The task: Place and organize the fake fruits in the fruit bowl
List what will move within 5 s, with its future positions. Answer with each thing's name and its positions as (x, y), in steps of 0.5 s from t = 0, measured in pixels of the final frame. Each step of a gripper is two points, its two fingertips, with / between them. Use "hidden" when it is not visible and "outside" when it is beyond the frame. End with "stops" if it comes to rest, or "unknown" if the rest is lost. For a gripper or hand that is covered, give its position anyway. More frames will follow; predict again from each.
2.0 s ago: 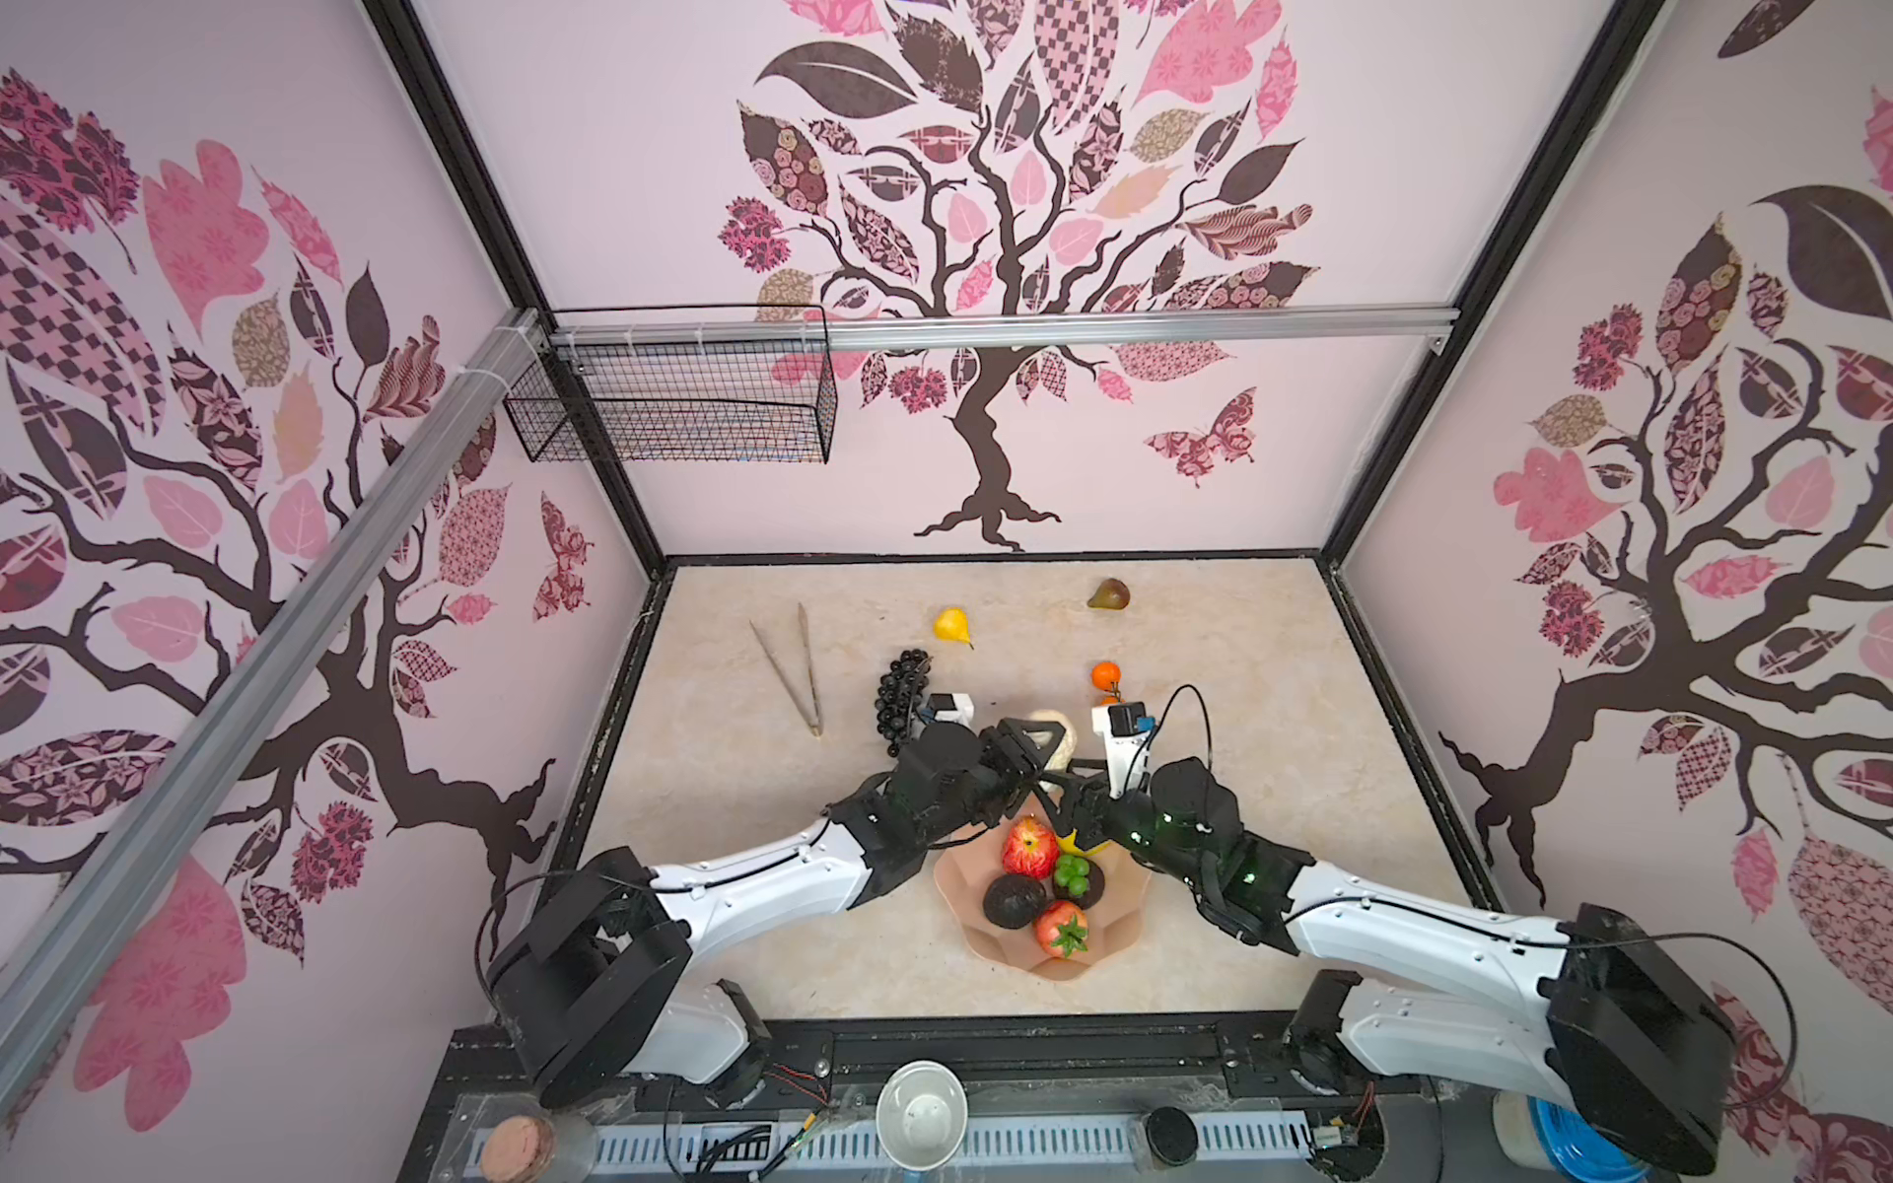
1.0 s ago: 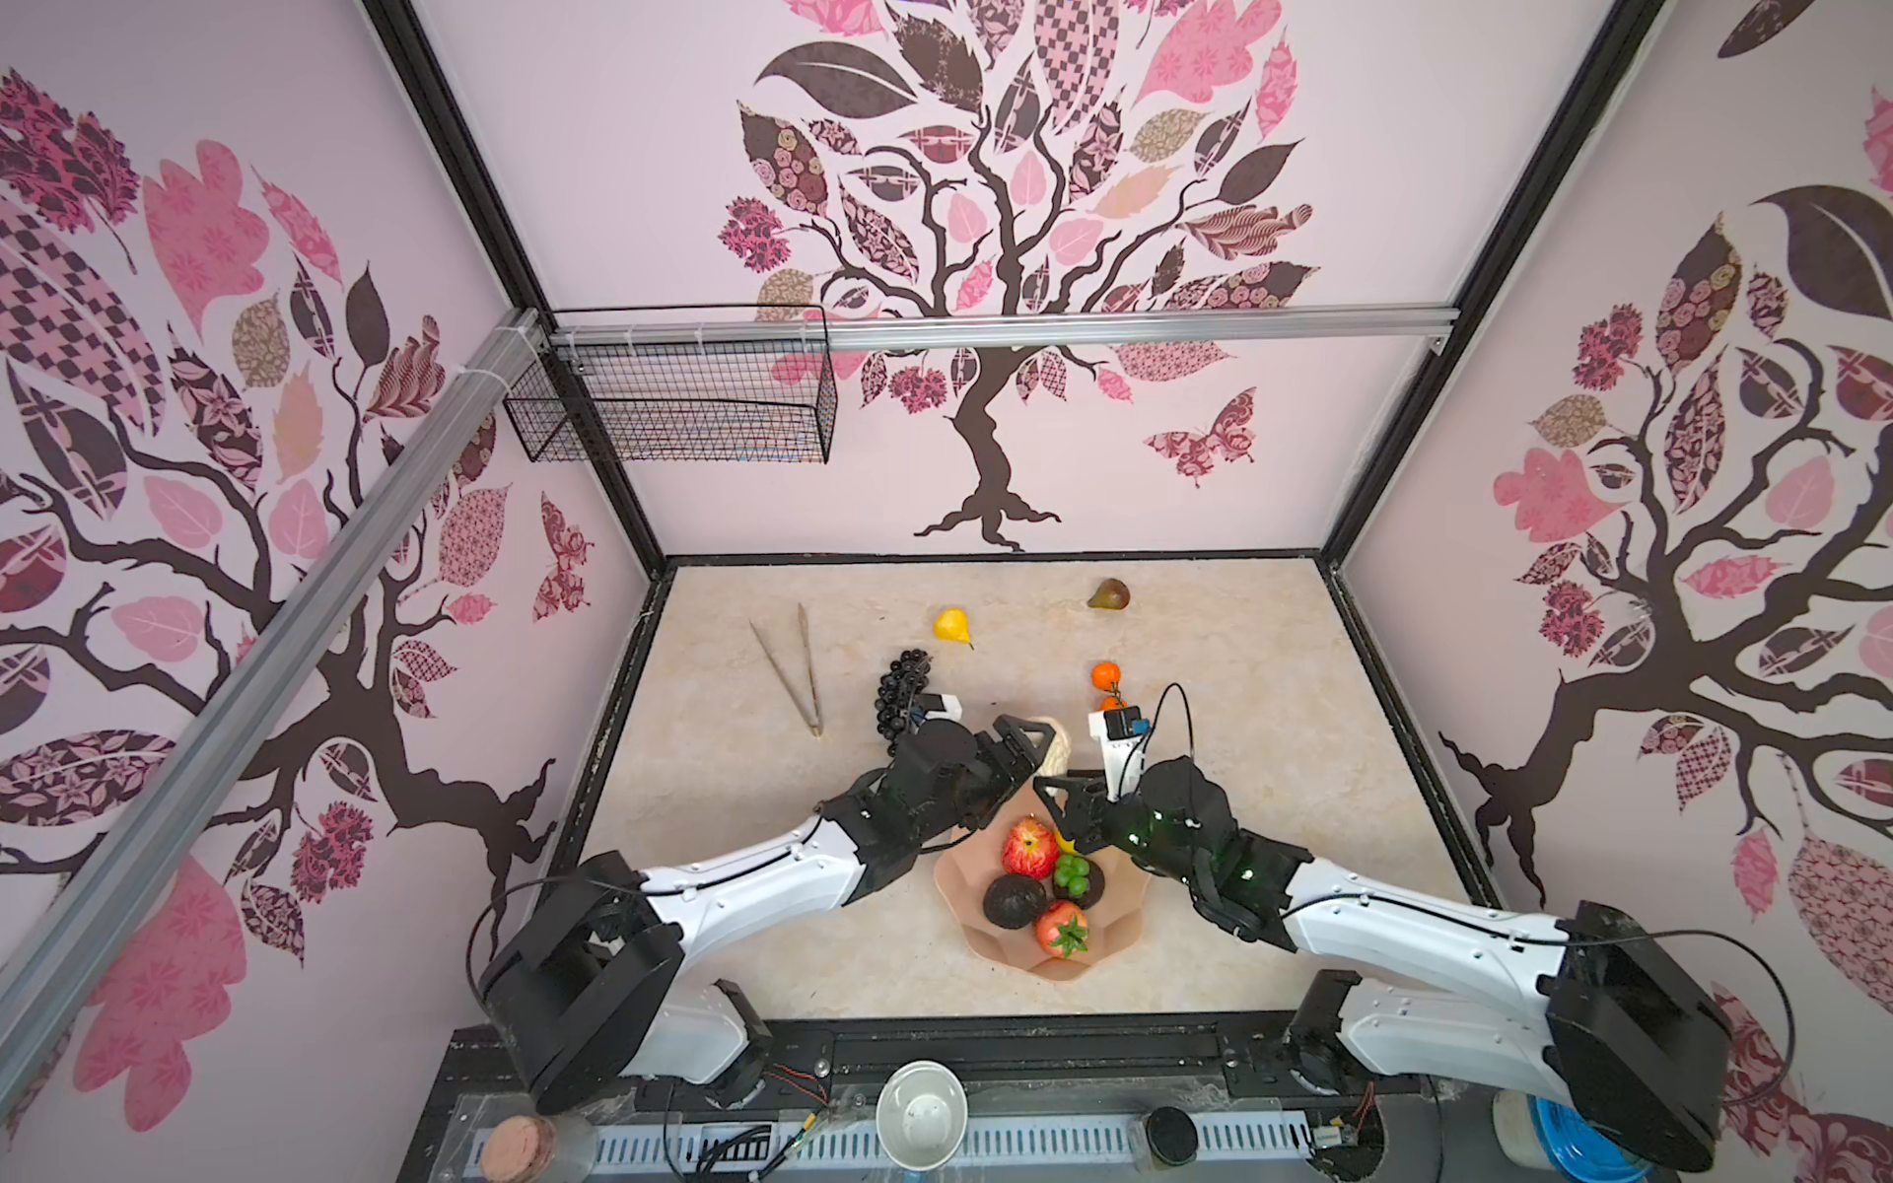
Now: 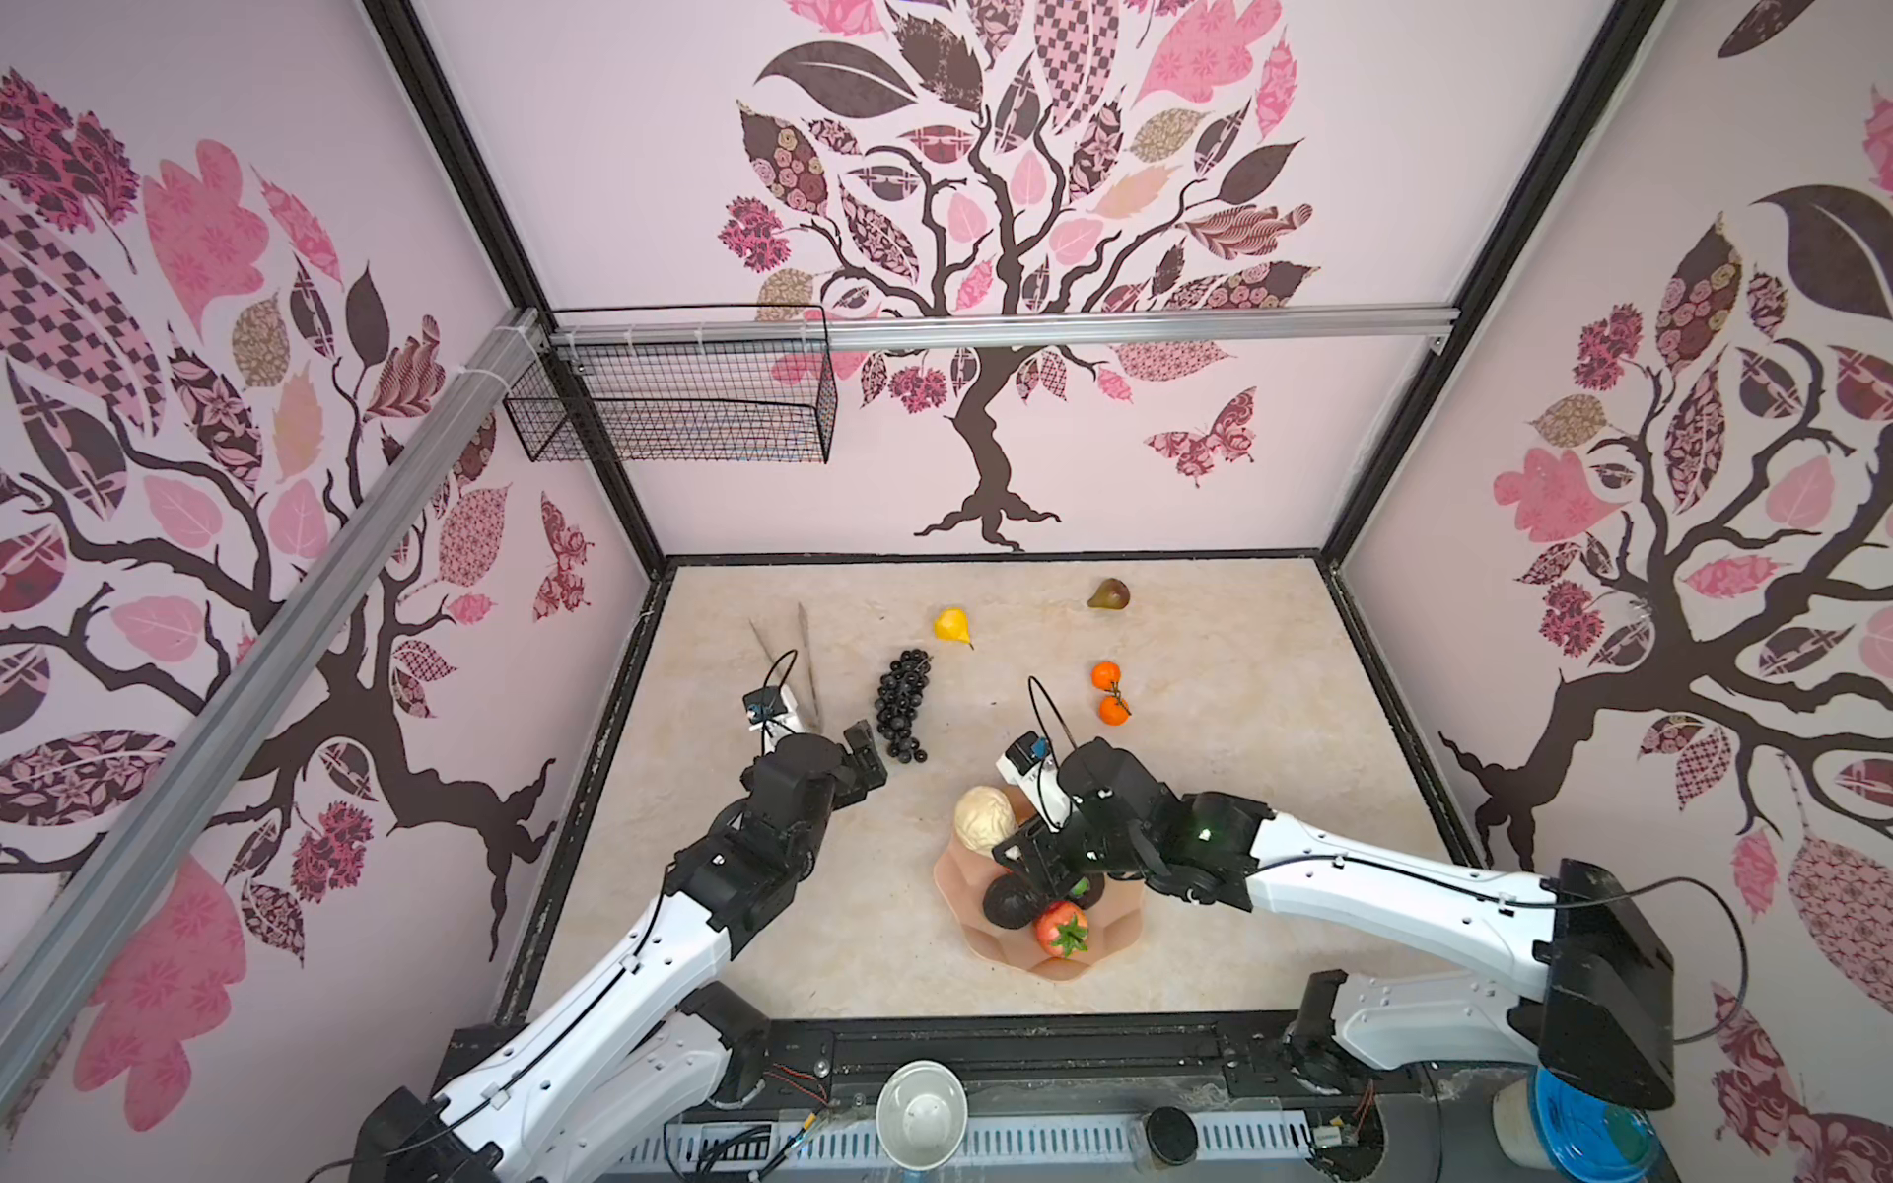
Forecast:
cream-colored round fruit: (988, 819) (976, 840) (973, 852) stops
robot's right gripper: (996, 854)/(1016, 837) (987, 873)/(1006, 853) (988, 880)/(1006, 859) (994, 885)/(1014, 862) (992, 886)/(1016, 858) (998, 847)/(1031, 813) (1109, 634)/(1162, 635) (1107, 586)/(1156, 596) (1089, 578)/(1137, 589) (1094, 587)/(1127, 593) (1095, 605)/(1124, 612)

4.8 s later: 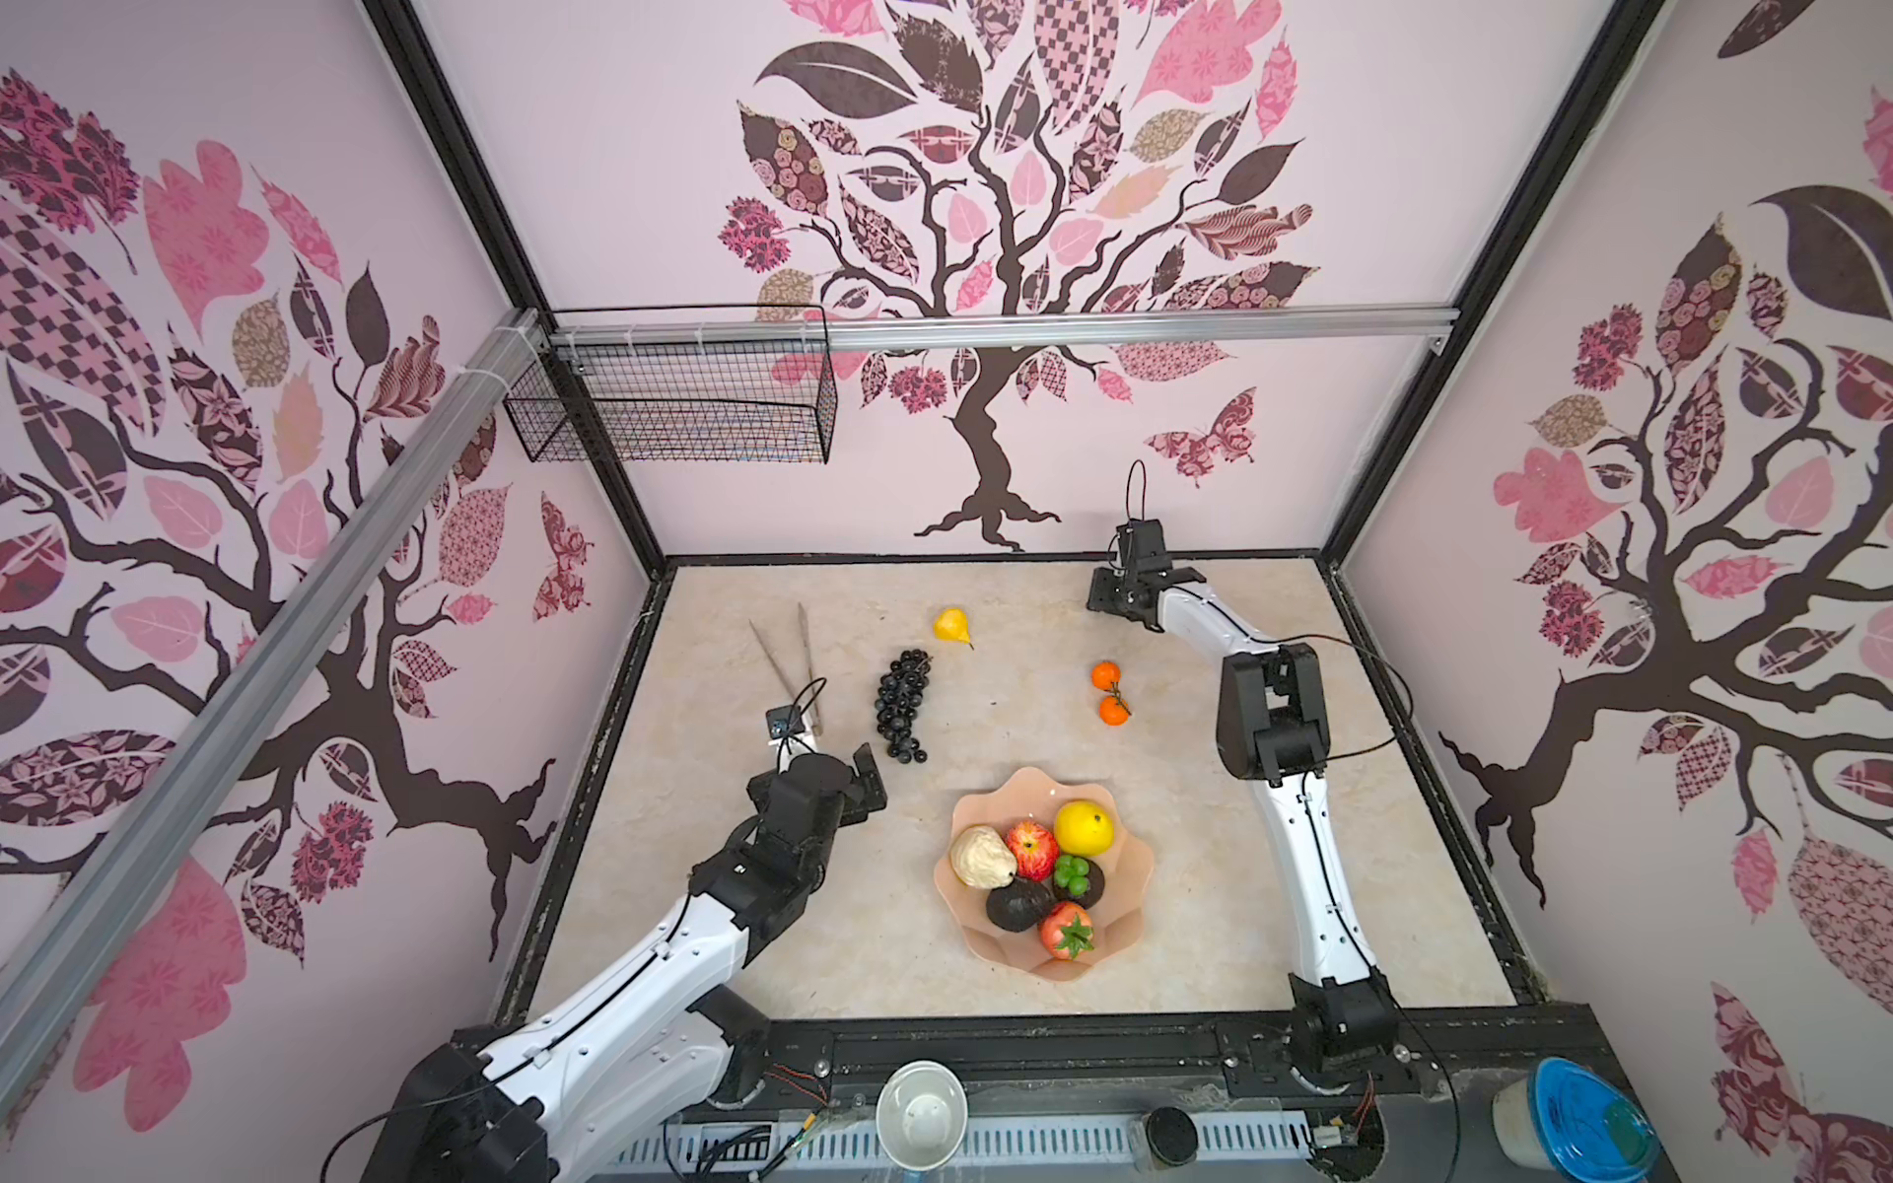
brown-green fig: hidden (1112, 612) (1098, 650) (1079, 697) (1060, 745) (1053, 748) (1054, 748) (1053, 749) (1036, 750) (1025, 769) (1031, 795)
robot's left gripper: (797, 766)/(869, 751) (813, 765)/(884, 752) (890, 748)/(948, 743) (978, 749)/(1020, 754) (1013, 763)/(1042, 771) (1025, 763)/(1040, 769) (1031, 767)/(1035, 768) (1033, 768)/(1034, 769) (1021, 771)/(1022, 771) (1003, 783)/(1004, 783) (1020, 795)/(1022, 795)
robot's right gripper: (1093, 589)/(1123, 595) (1099, 608)/(1128, 618) (1095, 636)/(1117, 651) (1047, 716)/(1065, 728) (1035, 738)/(1052, 750) (1026, 744)/(1044, 754) (1029, 741)/(1047, 752) (1029, 741)/(1049, 752) (1046, 736)/(1085, 748) (1091, 735)/(1143, 739) (1096, 752)/(1148, 756)

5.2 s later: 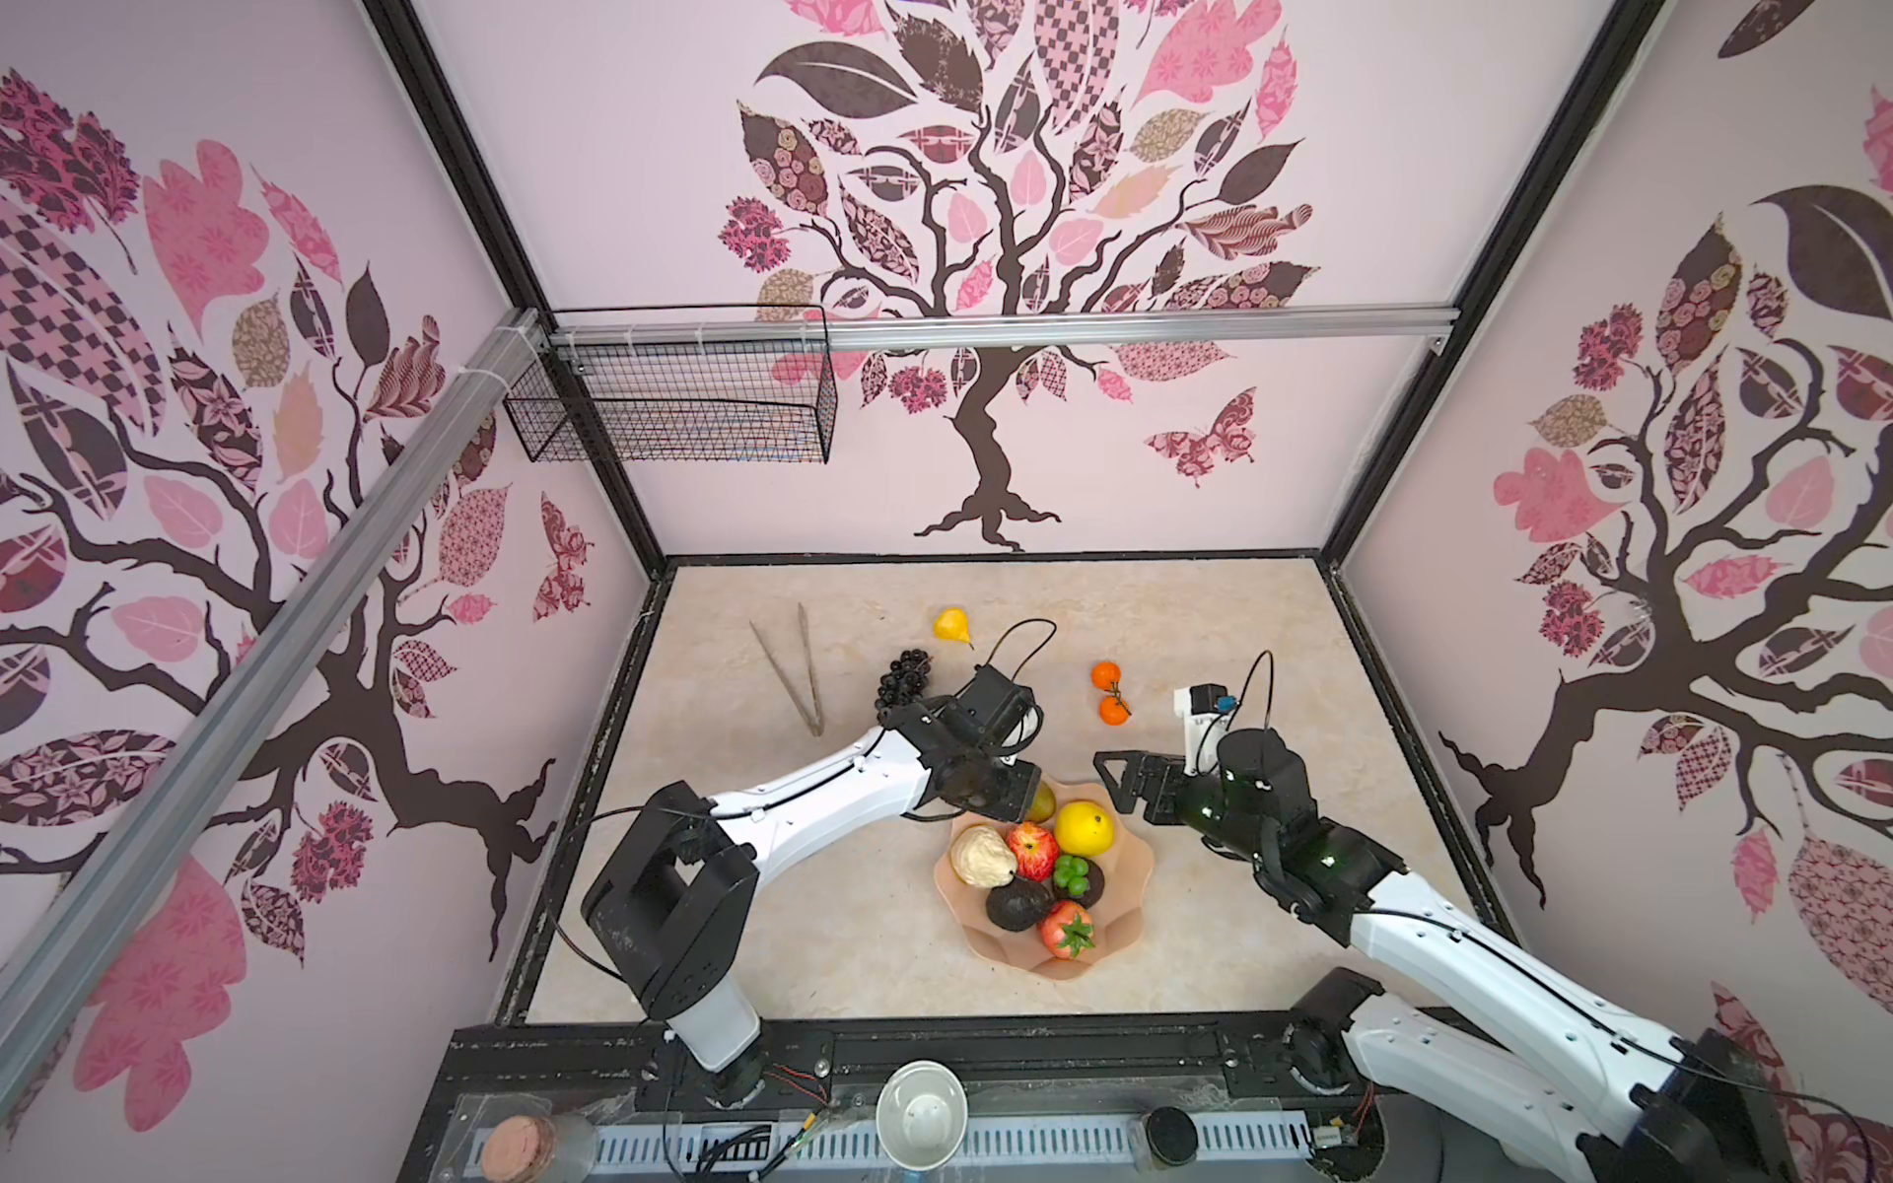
pair of small oranges: (1109, 692) (1109, 692) (1109, 692) (1109, 692) (1109, 692) (1109, 692) (1110, 692) (1114, 692) (1074, 729) (1022, 775) (1009, 817)
robot's left gripper: (1020, 803)/(1022, 803) (1020, 802)/(1031, 805) (1018, 786)/(1044, 794) (986, 765)/(1019, 773) (869, 770)/(917, 774) (844, 761)/(903, 765) stops
robot's right gripper: (1097, 757)/(1149, 761) (1096, 758)/(1149, 762) (1098, 761)/(1151, 765) (1122, 730)/(1167, 737) (1126, 703)/(1157, 710) (1117, 702)/(1143, 707) (1115, 705)/(1128, 707) (1118, 707)/(1122, 708) (1086, 701)/(1091, 701) (1032, 788)/(1037, 785) (1031, 840)/(1037, 835)

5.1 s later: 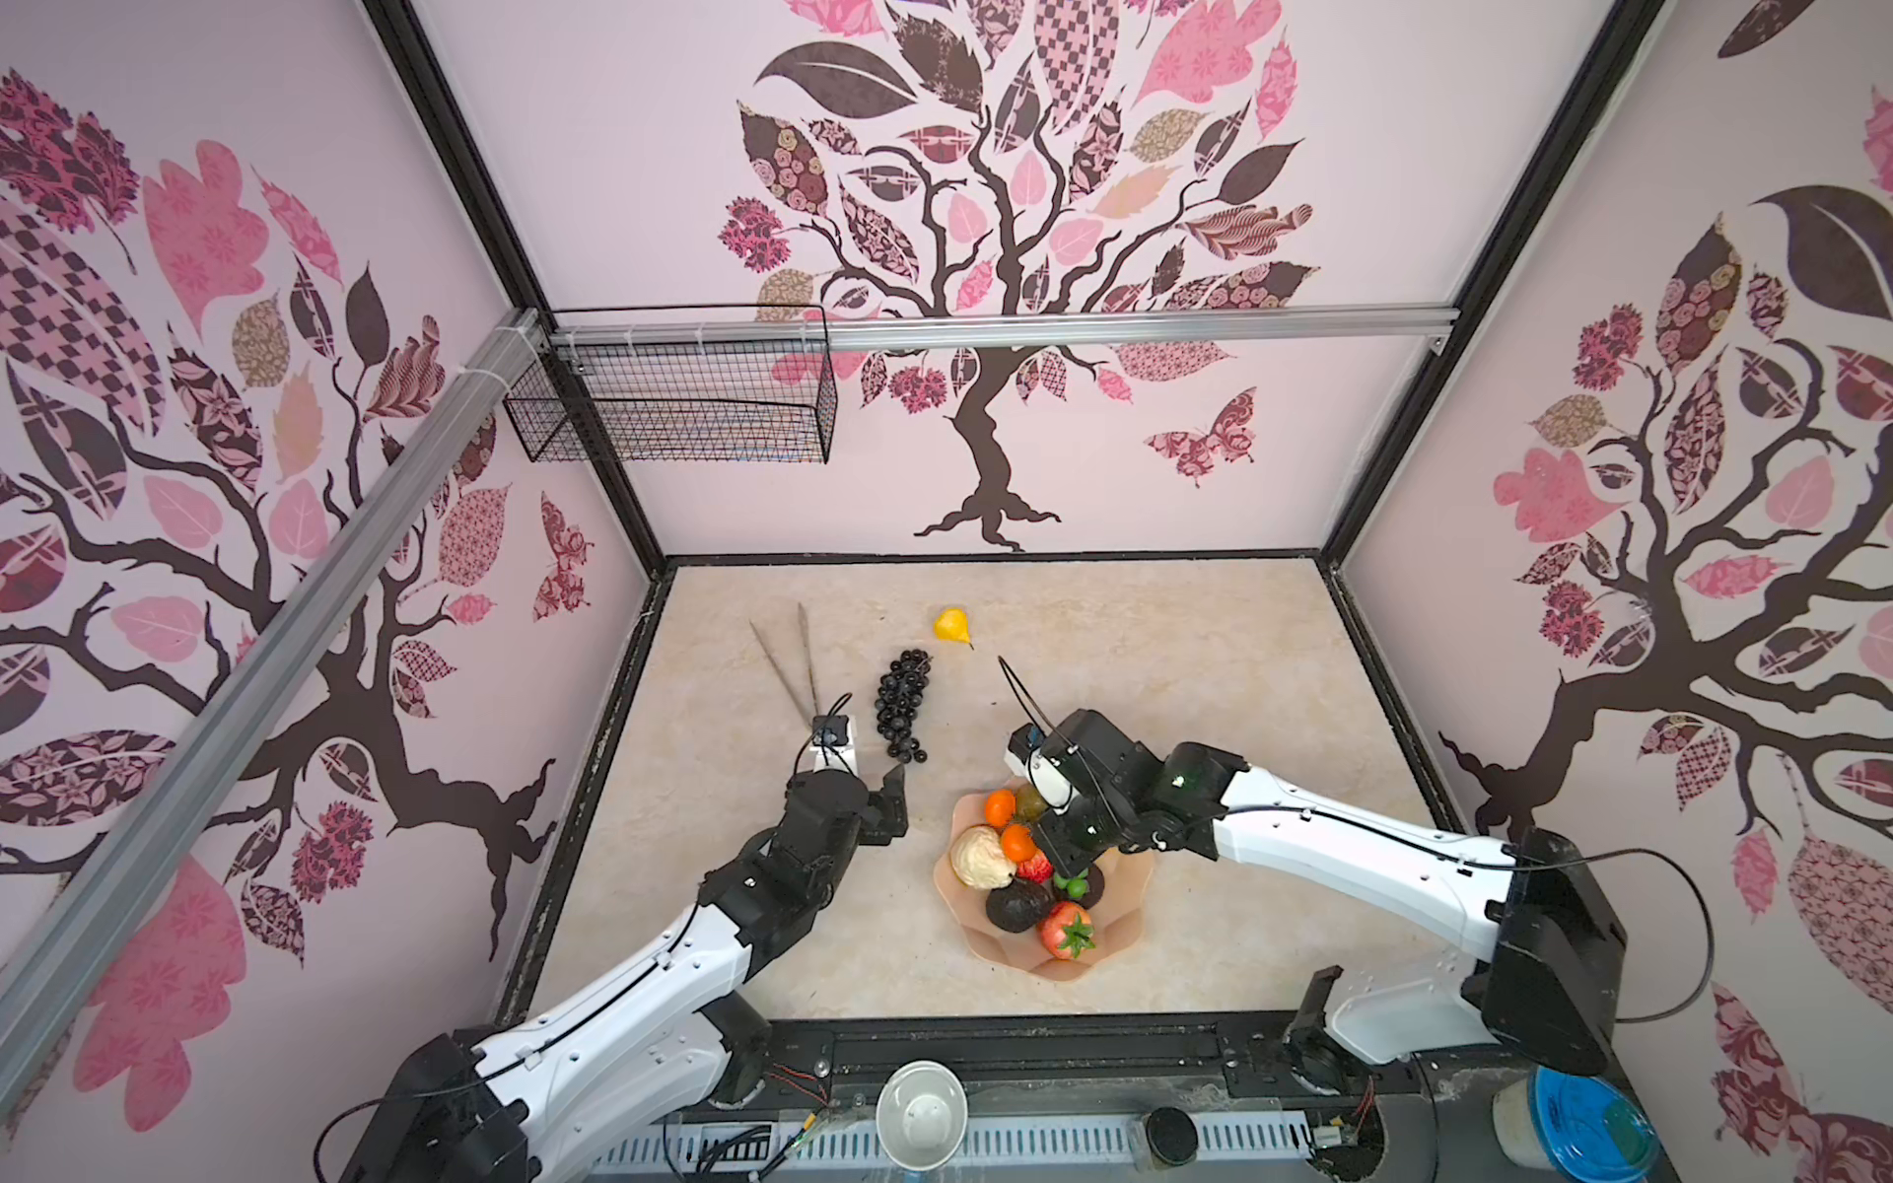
yellow pear: (952, 624) (952, 624) hidden hidden hidden (952, 624) hidden hidden hidden hidden (961, 725)
robot's left gripper: (840, 769)/(903, 771) (840, 768)/(902, 771) (842, 770)/(904, 773) (903, 700)/(966, 702) (913, 644)/(972, 642) (923, 611)/(977, 610) (932, 614)/(976, 611) (935, 623)/(971, 620) (939, 627)/(969, 622) (958, 642)/(987, 629) (958, 736)/(983, 718)
robot's right gripper: (1034, 844)/(1040, 839) (1028, 847)/(1036, 840) (1033, 819)/(1053, 802) (1084, 781)/(1132, 760) (1116, 789)/(1171, 773) (1110, 810)/(1162, 795) (1104, 817)/(1155, 805) (1102, 816)/(1153, 804) (1099, 818)/(1151, 807) (1068, 817)/(1117, 793) (1033, 814)/(1064, 787)

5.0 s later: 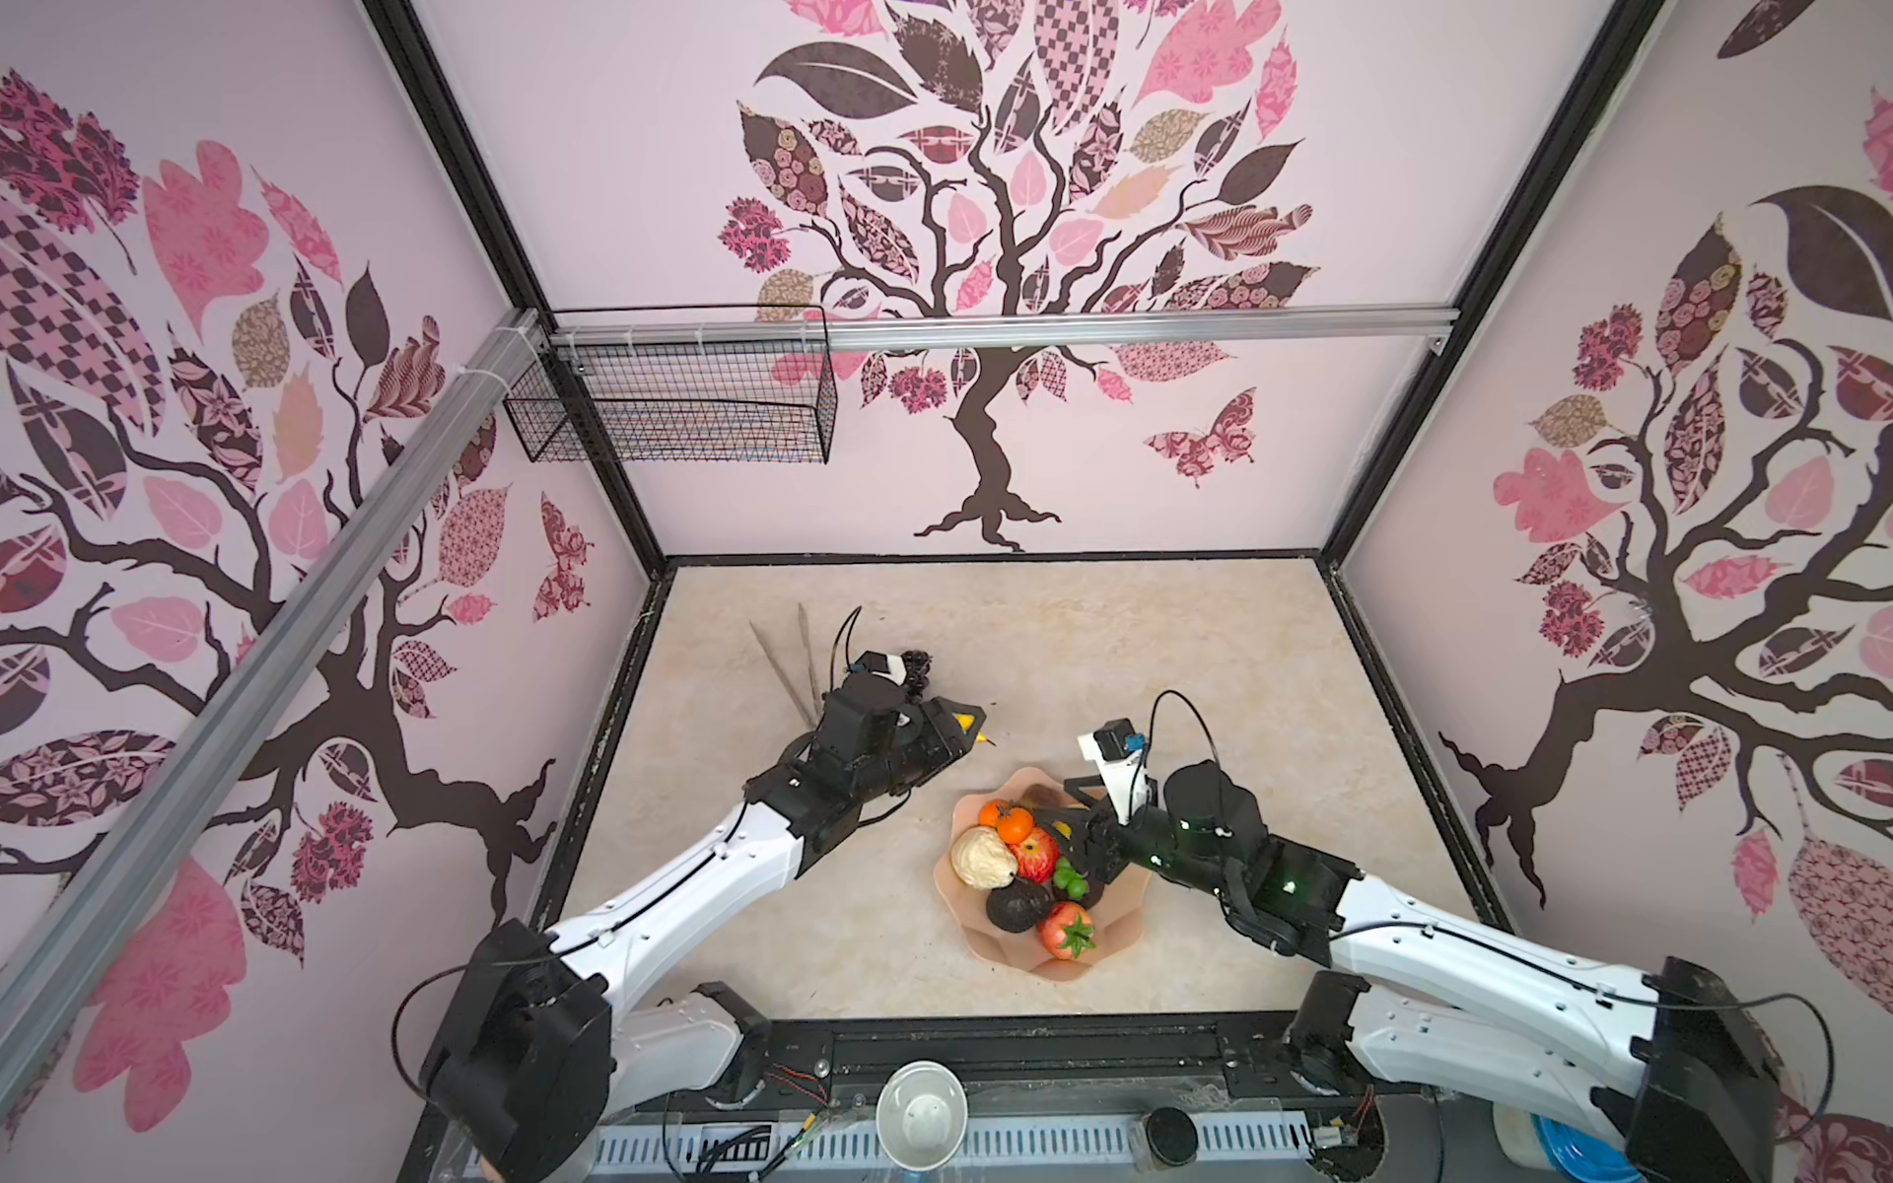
yellow pear: (961, 725) (941, 760) (950, 781) (952, 787) (955, 790) (964, 799) (976, 837) (979, 899) stops
robot's left gripper: (958, 736)/(983, 718) (944, 773)/(966, 752) (956, 795)/(978, 775) (958, 802)/(981, 782) (956, 807)/(981, 786) (947, 814)/(986, 788) (896, 780)/(946, 754) (861, 777)/(918, 753) stops
robot's right gripper: (1033, 814)/(1064, 787) (990, 819)/(1008, 797) (970, 813)/(986, 792) (967, 811)/(978, 796) (971, 812)/(976, 804) (974, 821)/(976, 816) (1001, 843)/(1003, 840) (1006, 899)/(1008, 896) stops

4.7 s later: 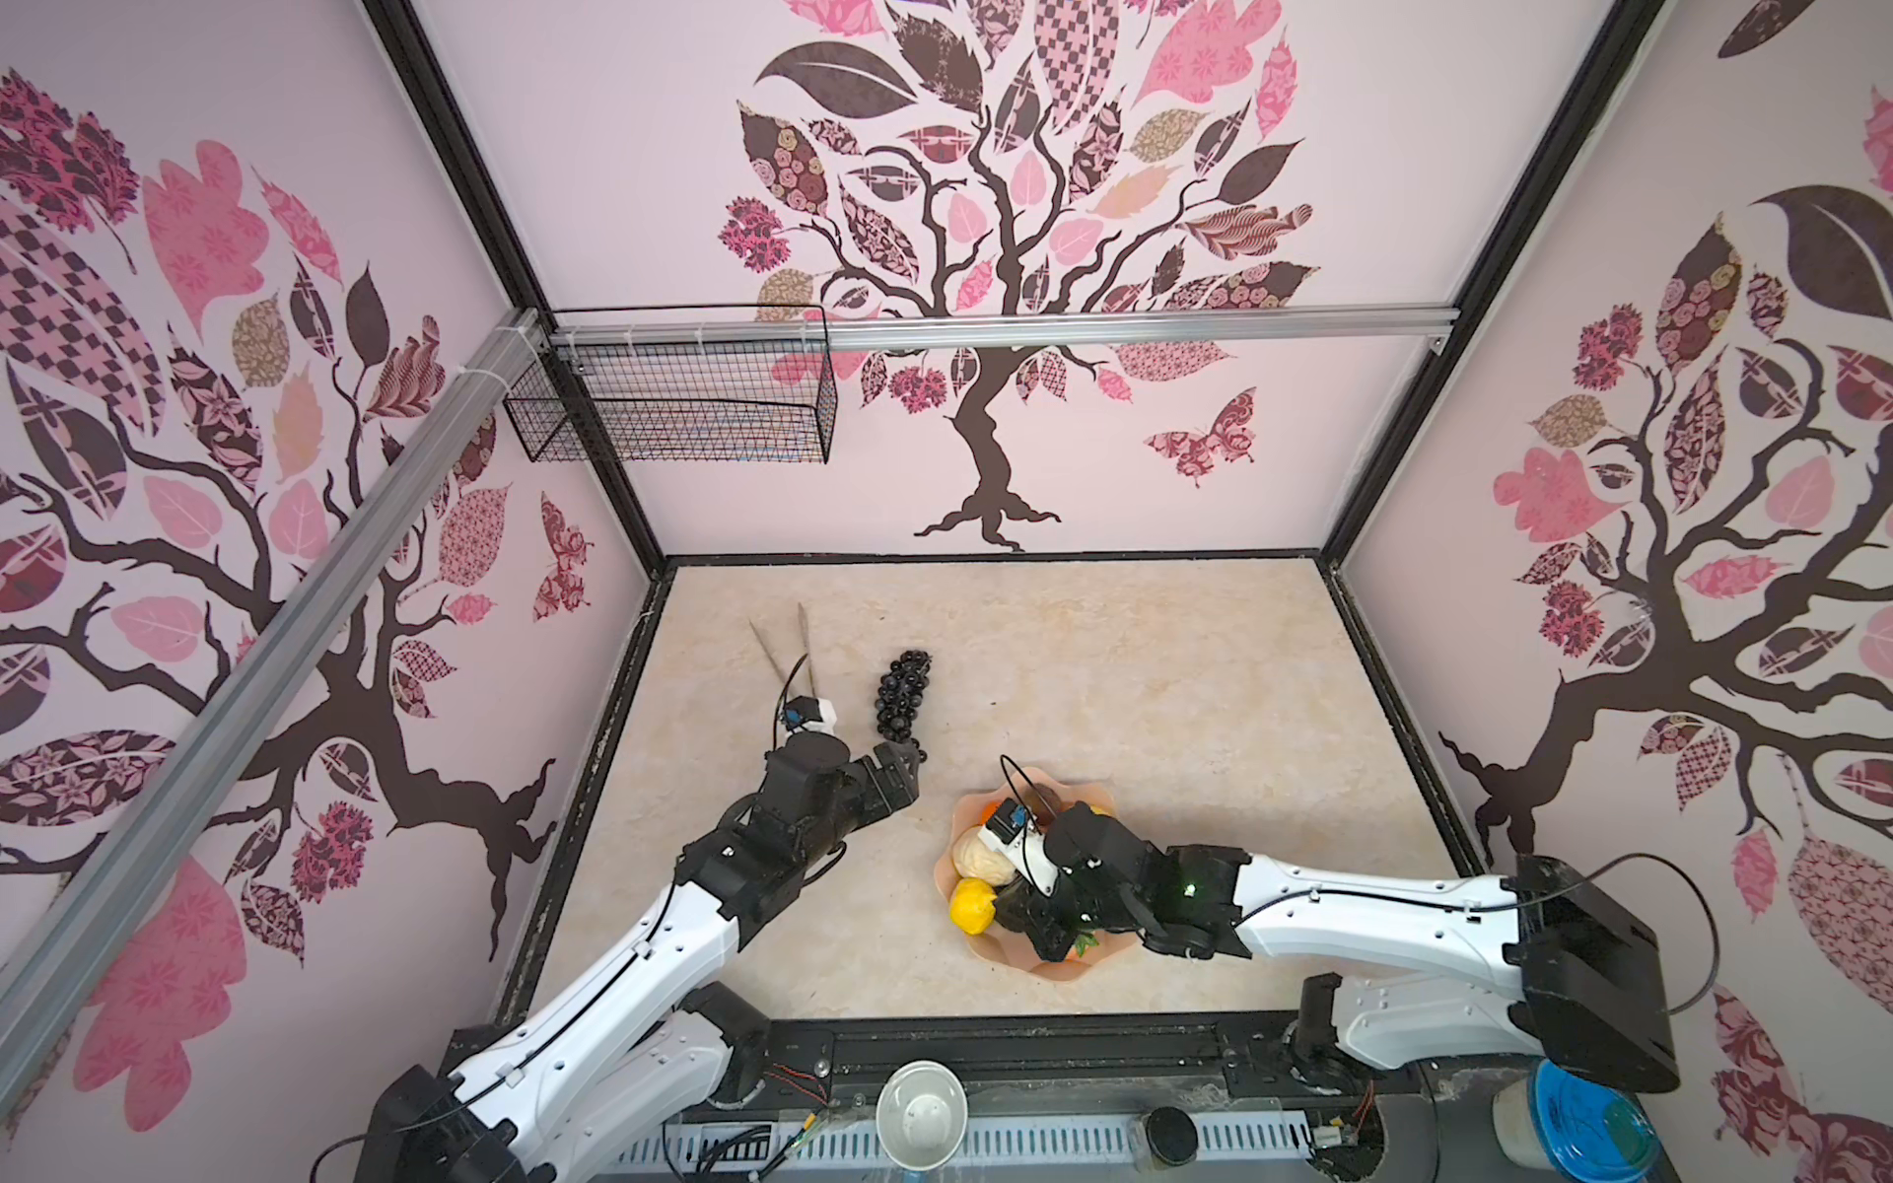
robot's left gripper: (861, 780)/(918, 756) (857, 778)/(914, 755) (860, 762)/(924, 747) (863, 695)/(932, 686) (896, 638)/(934, 639) (920, 644)/(937, 647) stops
robot's right gripper: (998, 905)/(1000, 902) (994, 911)/(1005, 896) (1004, 893)/(1030, 862) (1065, 807)/(1125, 771) (1079, 817)/(1140, 783) stops

